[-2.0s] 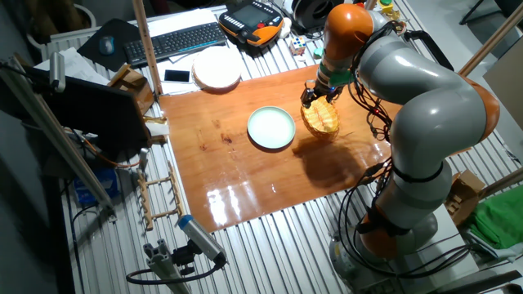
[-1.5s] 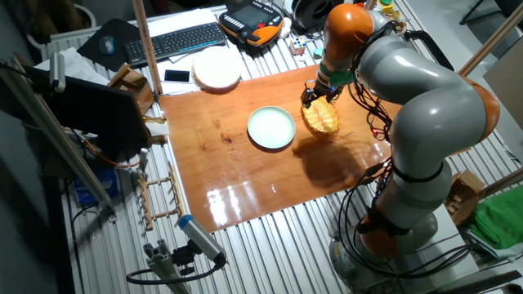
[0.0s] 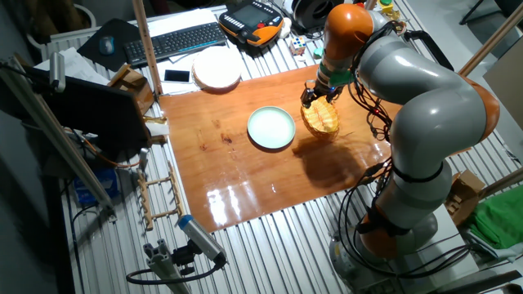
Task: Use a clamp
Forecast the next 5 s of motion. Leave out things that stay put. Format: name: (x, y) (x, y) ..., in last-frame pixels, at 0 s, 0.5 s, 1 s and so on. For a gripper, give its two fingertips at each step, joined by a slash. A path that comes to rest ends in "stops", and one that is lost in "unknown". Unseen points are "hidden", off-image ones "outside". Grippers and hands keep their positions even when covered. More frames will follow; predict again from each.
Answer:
gripper: (305, 106)/(326, 101) (305, 106)/(326, 101) (305, 106)/(326, 101) (309, 106)/(322, 103) (314, 105)/(318, 104) (316, 104)/(316, 104) stops

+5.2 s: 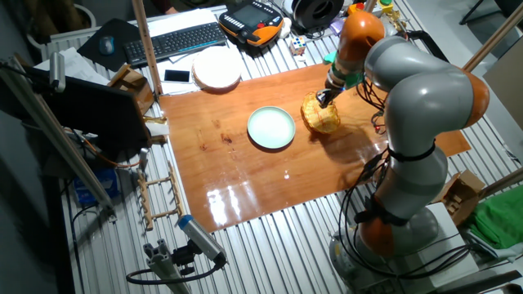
gripper: (320, 107)/(320, 107) (321, 105)/(321, 105) (321, 105)/(321, 105) (321, 105)/(321, 105) (326, 97)/(326, 97) (330, 96)/(330, 96) (333, 94)/(333, 94) (334, 92)/(334, 92) (331, 93)/(336, 91) stops

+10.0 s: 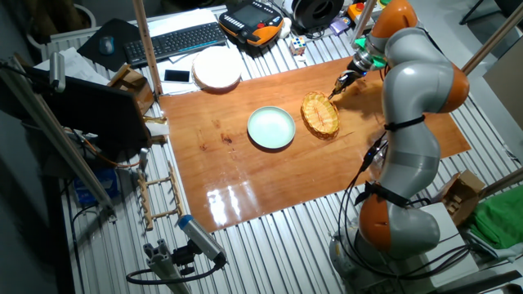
small clamp: (332, 96) (333, 94) (330, 92) (324, 93) (318, 96) (313, 100) (311, 100) (306, 102) (301, 105) (296, 109) (294, 112)
gripper: (333, 93)/(333, 93) (334, 91)/(334, 91) (332, 89)/(332, 89) (326, 90)/(326, 90) (319, 94)/(319, 94) (314, 98)/(314, 98) (314, 98)/(314, 98) (312, 99)/(312, 98) (302, 103)/(302, 102) (297, 107)/(297, 107) (295, 111)/(295, 111)

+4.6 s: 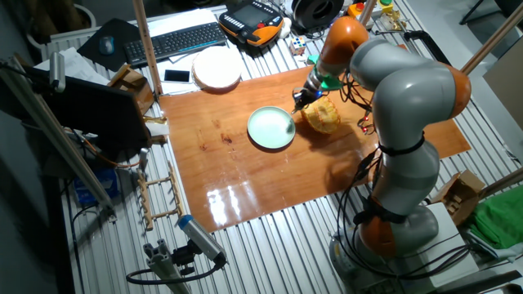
gripper: (296, 108)/(296, 108) (295, 112)/(295, 112) (294, 114)/(294, 114) (293, 114)/(294, 114) (292, 114)/(295, 114) (291, 114)/(296, 114) (293, 111)/(300, 111) (301, 105)/(308, 105) (310, 101)/(311, 101) stops

